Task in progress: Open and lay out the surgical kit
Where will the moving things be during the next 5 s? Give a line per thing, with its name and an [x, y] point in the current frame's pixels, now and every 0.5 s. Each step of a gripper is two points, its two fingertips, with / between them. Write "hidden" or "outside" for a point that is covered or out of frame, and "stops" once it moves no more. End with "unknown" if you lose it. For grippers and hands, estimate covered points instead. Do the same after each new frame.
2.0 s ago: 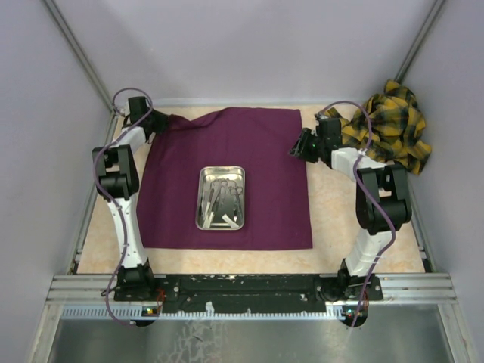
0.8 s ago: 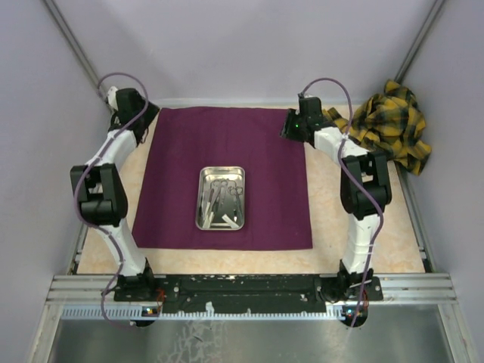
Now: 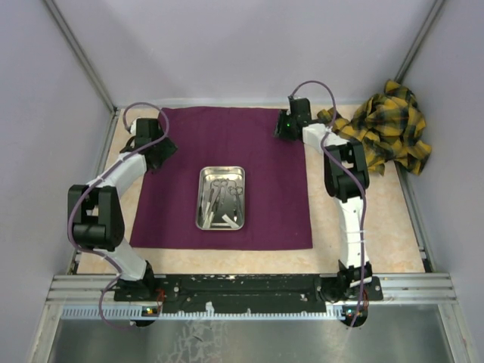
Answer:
steel instrument tray: [221, 198] [221, 198] [221, 198] [221, 198] [221, 198] [221, 198] [220, 198] [219, 199] [218, 202] [250, 208] [265, 206]
short steel tweezers: [215, 198] [215, 198] [215, 198] [215, 198] [215, 198] [215, 198] [214, 198] [212, 200] [210, 204] [242, 208] [256, 207]
long steel tweezers: [210, 201] [210, 201] [210, 201] [210, 201] [210, 201] [210, 201] [210, 201] [208, 203] [207, 207] [239, 211] [253, 210]
robot's left gripper: [163, 159]/[174, 149] [170, 161]/[185, 151] [175, 164]/[197, 154] [171, 167]/[194, 162] [173, 183]/[196, 178] [176, 191]/[198, 183] [174, 203]/[196, 194] [174, 204]/[195, 195] [176, 204]/[196, 197] [177, 206]/[197, 199] [175, 208]/[196, 201]
robot's right gripper: [273, 135]/[281, 137] [281, 134]/[289, 136] [261, 119]/[279, 121] [255, 176]/[275, 176] [258, 184]/[280, 180] [251, 206]/[271, 199] [241, 211]/[262, 205] [236, 223]/[245, 220] [245, 221]/[245, 221] [275, 231]/[275, 231] [291, 228]/[291, 228]

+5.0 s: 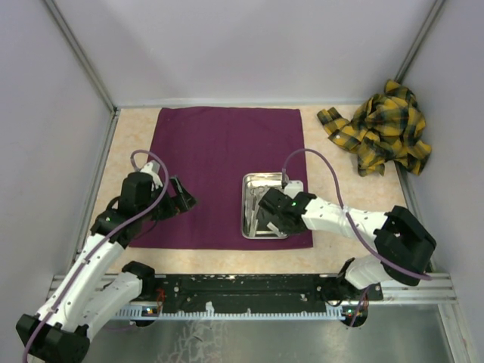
robot's left gripper: [175, 208]/[196, 200] [174, 218]/[196, 207] [159, 194]/[182, 182] [135, 200]/[156, 187] [132, 210]/[151, 198] [133, 214]/[142, 207] [135, 227]/[135, 227] [133, 236]/[133, 236] [144, 207]/[144, 207] [169, 213]/[169, 213] [170, 228]/[170, 228]
robot's right gripper: [291, 228]/[292, 228] [292, 229]/[302, 228] [287, 215]/[303, 214] [278, 213]/[294, 211] [273, 215]/[288, 213] [271, 218]/[286, 216] [271, 219]/[286, 216] [274, 218]/[288, 215] [297, 220]/[310, 222] [311, 234]/[315, 235] [309, 246]/[313, 248]

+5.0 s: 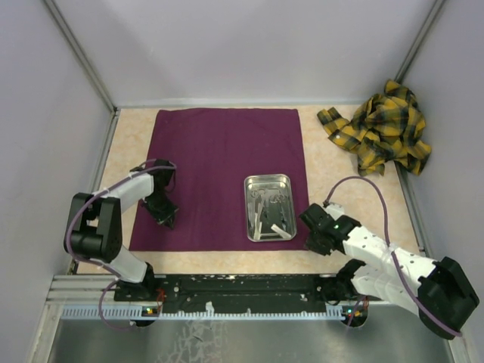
robot's left gripper: [170, 229]/[170, 229] [169, 231]/[169, 231] [169, 230]/[169, 230] [169, 229]/[169, 229] [168, 230]/[168, 230] [165, 232]/[165, 232] [165, 232]/[165, 232] [170, 212]/[170, 212] [165, 196]/[185, 185] [173, 193]/[192, 184] [177, 197]/[195, 187]
robot's right gripper: [309, 247]/[313, 248] [311, 253]/[314, 255] [304, 233]/[312, 237] [305, 239]/[308, 240] [299, 242]/[301, 242] [297, 250]/[298, 251] [318, 260]/[320, 261] [299, 230]/[308, 233] [283, 216]/[298, 216] [281, 216]/[296, 214] [268, 217]/[290, 212]

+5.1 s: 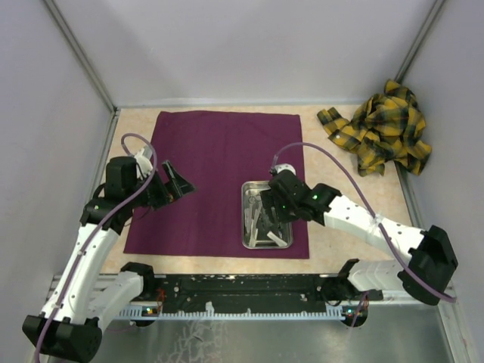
short steel tweezers: [257, 215] [257, 215] [257, 215] [257, 215] [257, 215] [257, 215] [258, 215] [259, 215] [260, 212] [275, 182] [287, 153]
robot's right gripper: [268, 218]/[289, 213] [253, 203]/[272, 198] [255, 194]/[265, 193] [264, 207]/[270, 207] [261, 205]/[267, 206] [259, 206]/[265, 206] [258, 205]/[262, 205] [261, 205]/[261, 205] [261, 199]/[261, 199] [278, 162]/[278, 162] [289, 135]/[289, 135]

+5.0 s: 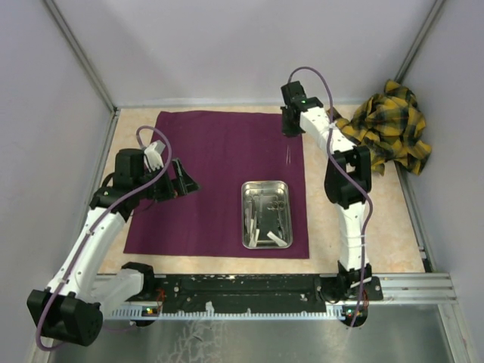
robot's left gripper: [181, 192]/[200, 187] [181, 192]/[200, 186] [181, 192]/[200, 186] [181, 191]/[200, 185] [180, 187]/[199, 181] [176, 183]/[196, 178] [174, 188]/[194, 182] [179, 197]/[197, 190] [183, 194]/[201, 189] stops
robot's right gripper: [289, 136]/[289, 136] [292, 134]/[292, 134] [292, 133]/[292, 133] [290, 135]/[293, 135] [287, 130]/[298, 130] [295, 114]/[313, 115] [282, 175]/[299, 175] [273, 215]/[285, 215] [260, 202]/[268, 203] [253, 197]/[259, 198] [252, 201]/[256, 201]

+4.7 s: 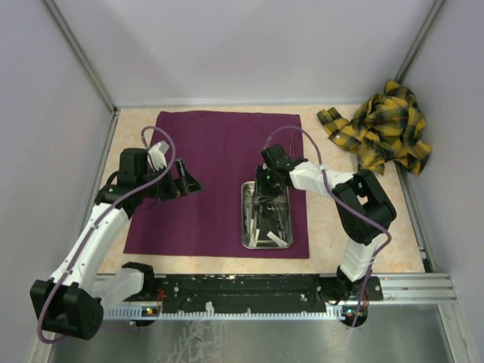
long steel tweezers: [253, 218] [253, 218] [253, 218] [254, 218] [255, 216] [255, 213] [261, 190] [271, 158] [277, 146] stops
robot's right gripper: [253, 198]/[259, 199] [251, 202]/[255, 202] [252, 203]/[255, 203] [253, 205]/[254, 205] [253, 206]/[253, 206] [254, 202]/[254, 202] [259, 179]/[260, 179] [273, 131]/[274, 131] [280, 128]/[280, 128] stops

